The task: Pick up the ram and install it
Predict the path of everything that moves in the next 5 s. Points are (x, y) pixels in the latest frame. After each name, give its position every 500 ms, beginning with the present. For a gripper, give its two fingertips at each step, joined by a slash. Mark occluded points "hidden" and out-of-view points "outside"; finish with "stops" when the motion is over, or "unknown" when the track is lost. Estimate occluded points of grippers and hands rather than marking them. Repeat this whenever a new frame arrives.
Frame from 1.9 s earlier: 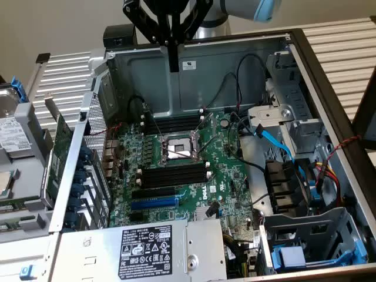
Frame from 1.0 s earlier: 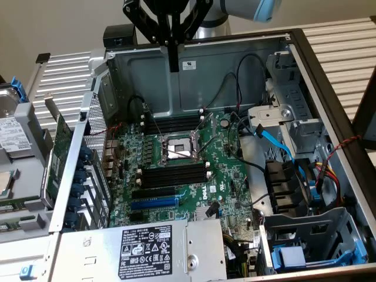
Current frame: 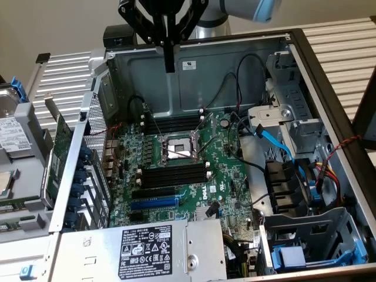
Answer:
black robot gripper: (170, 72)/(170, 70) (161, 74)/(161, 72) (151, 75)/(151, 73) (139, 76)/(139, 75) (127, 78)/(128, 76) (114, 80)/(114, 78) (99, 81)/(100, 80) (85, 84)/(86, 81) (70, 86)/(72, 83) (57, 88)/(59, 85) (46, 90)/(48, 87)

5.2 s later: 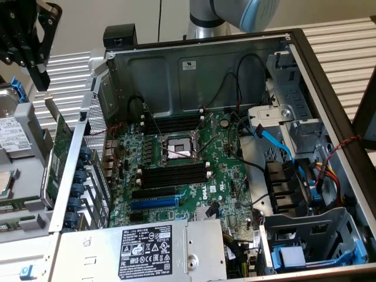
black robot gripper: (42, 90)/(44, 88) (33, 93)/(35, 90) (25, 94)/(27, 91) outside outside outside outside outside outside outside outside

